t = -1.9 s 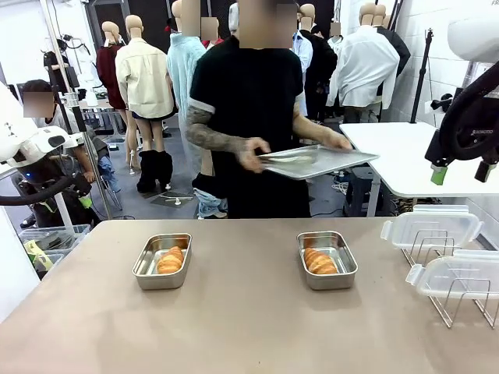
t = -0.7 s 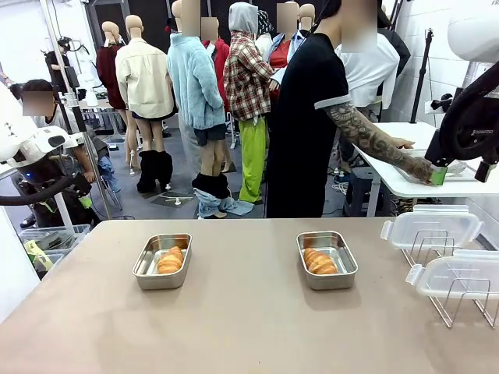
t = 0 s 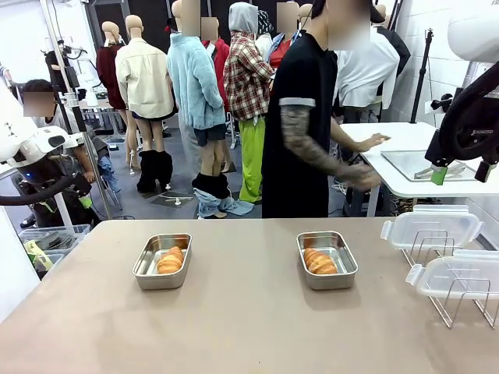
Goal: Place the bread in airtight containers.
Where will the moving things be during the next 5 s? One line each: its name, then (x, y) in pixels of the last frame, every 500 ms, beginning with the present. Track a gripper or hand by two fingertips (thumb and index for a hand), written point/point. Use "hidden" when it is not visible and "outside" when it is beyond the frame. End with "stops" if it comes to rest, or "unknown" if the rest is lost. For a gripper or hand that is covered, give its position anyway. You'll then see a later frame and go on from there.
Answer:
hand on the left: (375, 171)/(380, 182) (257, 208)/(254, 217) (214, 217)/(210, 225) (208, 217)/(203, 225) (216, 217)/(211, 225) (222, 217)/(218, 225) stops
hand on the right: (381, 143)/(391, 138) (337, 197)/(343, 203) (301, 214)/(307, 222) (293, 216)/(299, 224) (300, 216)/(307, 224) stops
robot's right gripper: (479, 182)/(438, 184) (479, 182)/(438, 184) (479, 182)/(438, 184) (479, 182)/(438, 184) (479, 182)/(438, 184) (480, 182)/(441, 185) (471, 213)/(468, 230) (451, 231)/(455, 255) (454, 241)/(459, 266) (452, 228)/(456, 253) (449, 240)/(455, 263)

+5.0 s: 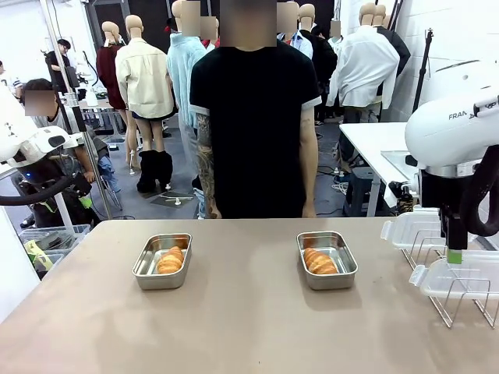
clear plastic clip lid: (469, 277) (470, 277) (472, 276) (471, 277) (470, 277) (469, 276) (455, 243) (437, 198) (396, 169) (364, 146) (361, 148)
hand on the left: (221, 217)/(216, 225) (221, 217)/(216, 225) (221, 217)/(217, 225) (222, 217)/(217, 225) (222, 217)/(217, 225) (222, 217)/(218, 225) (222, 217)/(218, 225) (222, 217)/(218, 225) (263, 184)/(265, 203) (297, 157)/(305, 184) (303, 158)/(315, 178)
hand on the right: (303, 216)/(310, 224) (304, 216)/(310, 224) (304, 216)/(310, 224) (304, 216)/(311, 224) (305, 216)/(311, 224) (305, 216)/(311, 224) (306, 216)/(312, 224) (306, 216)/(312, 224) (335, 181)/(348, 192) (358, 152)/(378, 166) (360, 151)/(383, 164)
robot's right gripper: (449, 240)/(455, 263) (452, 247)/(462, 271) (453, 256)/(461, 273) (456, 265)/(458, 269) (456, 265)/(457, 268) (455, 264)/(456, 266) (446, 230)/(447, 232) (415, 179)/(417, 182) (353, 139)/(355, 141) stops

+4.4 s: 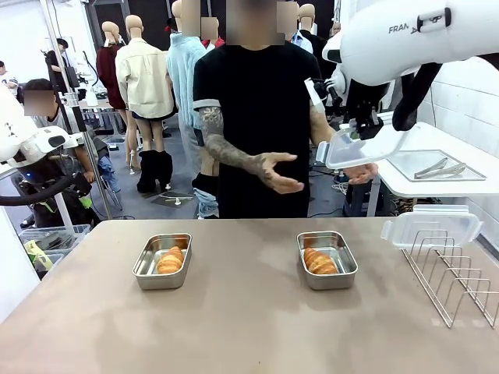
clear plastic clip lid: (364, 146) (362, 147) (359, 149) (356, 150) (333, 149) (304, 147) (276, 152) (248, 158) (240, 162) (257, 173) (290, 203)
hand on the left: (296, 157)/(303, 185) (302, 158)/(313, 179) (308, 159)/(324, 173) (313, 160)/(334, 168) (295, 160)/(310, 175) (273, 161)/(281, 185) (250, 160)/(261, 176) (228, 158)/(240, 168) (222, 160)/(235, 166) (240, 170)/(246, 180) (270, 199)/(265, 211)
hand on the right: (358, 153)/(377, 166) (360, 151)/(382, 164) (362, 150)/(386, 163) (363, 148)/(391, 161) (345, 140)/(358, 151) (322, 129)/(317, 138) (298, 137)/(292, 149) (275, 145)/(267, 160) (267, 150)/(259, 166) (273, 168)/(278, 177) (305, 196)/(317, 203)
robot's right gripper: (354, 137)/(355, 139) (357, 137)/(358, 140) (353, 140)/(354, 143) (346, 142)/(348, 145) (365, 125)/(376, 141) (436, 128)/(465, 145) (434, 153)/(458, 167) (433, 167)/(456, 182) stops

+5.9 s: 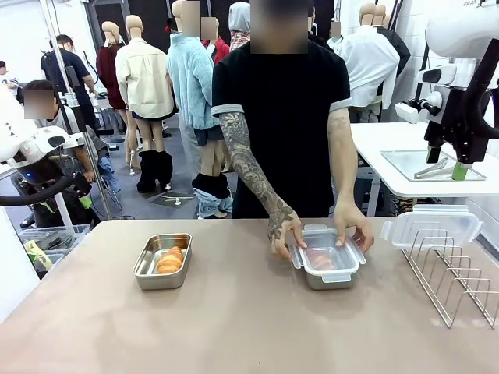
hand on the left: (305, 246)/(291, 259) (304, 246)/(298, 263) (346, 256)/(343, 280) (327, 236)/(330, 266) (241, 218)/(235, 229) (204, 216)/(199, 223) (200, 217)/(195, 224) (206, 217)/(201, 224) (219, 217)/(214, 224) (226, 217)/(220, 224) (226, 217)/(221, 224)
hand on the right: (340, 244)/(363, 250) (342, 245)/(353, 251) (331, 234)/(340, 239) (322, 228)/(331, 236) (315, 218)/(325, 224) (297, 216)/(303, 223) (291, 216)/(297, 224) (296, 215)/(301, 223) (303, 216)/(309, 223) (308, 216)/(314, 224) (309, 216)/(315, 224)
robot's right gripper: (433, 164)/(456, 180) (433, 164)/(456, 180) (433, 164)/(456, 180) (433, 164)/(456, 180) (433, 164)/(456, 180) (433, 164)/(456, 180) (433, 164)/(456, 180) (433, 170)/(455, 185) (427, 190)/(445, 205) (424, 205)/(440, 219) (419, 214)/(434, 227)

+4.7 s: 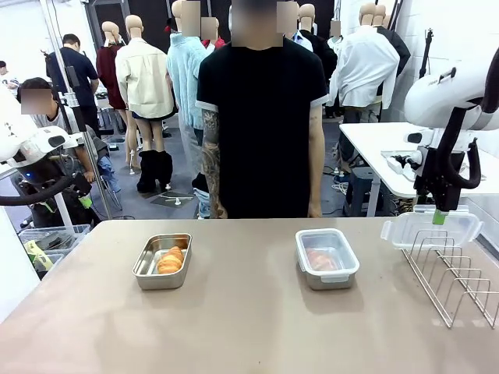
clear plastic clip lid: (432, 230) (432, 230) (431, 227) (430, 226) (428, 224) (427, 218) (387, 191) (346, 164) (330, 154) (331, 155) (304, 153)
hand on the left: (227, 217)/(221, 224) (226, 217)/(221, 224) (225, 217)/(220, 224) (224, 217)/(219, 224) (224, 217)/(218, 224) (224, 217)/(218, 224) (253, 191)/(254, 208) (283, 165)/(290, 192) (298, 161)/(314, 166) (298, 163)/(315, 167) (275, 152)/(285, 162)
hand on the right: (309, 216)/(315, 224) (309, 216)/(315, 224) (308, 216)/(315, 224) (308, 216)/(314, 224) (307, 216)/(313, 224) (307, 216)/(313, 224) (321, 189)/(333, 198) (336, 163)/(353, 172) (340, 150)/(356, 159) (338, 149)/(349, 156) (313, 145)/(316, 150)
robot's right gripper: (420, 211)/(436, 225) (420, 213)/(434, 225) (422, 218)/(428, 223) (423, 217)/(425, 219) (422, 217)/(424, 218) (422, 211)/(424, 213) (401, 169)/(404, 171) (339, 139)/(340, 142) (327, 150)/(329, 153) (331, 146)/(334, 151) (365, 133)/(379, 148)

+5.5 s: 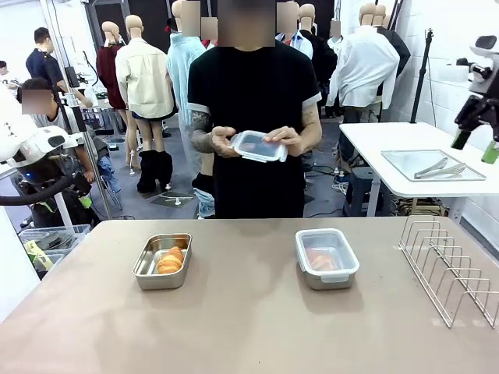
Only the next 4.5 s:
clear plastic clip lid: (259, 146) (233, 156) (234, 161) (224, 169) (195, 192) (161, 247) (161, 251) stops
hand on the left: (235, 131)/(236, 151) (214, 154)/(228, 161) (216, 158)/(228, 166) (208, 168)/(215, 176) (186, 188)/(166, 195) (147, 242)/(126, 248) (146, 246)/(131, 250) (147, 248)/(136, 252) (154, 243)/(144, 249) (160, 238)/(151, 246)
hand on the right: (271, 136)/(264, 139) (254, 145)/(250, 157) (252, 154)/(251, 163) (239, 163)/(243, 171) (212, 190)/(223, 198) (178, 240)/(197, 246) (180, 244)/(195, 254) (179, 249)/(189, 261) (167, 254)/(173, 271) (155, 259)/(157, 281)
robot's right gripper: (457, 151)/(485, 163) (454, 165)/(479, 175) stops

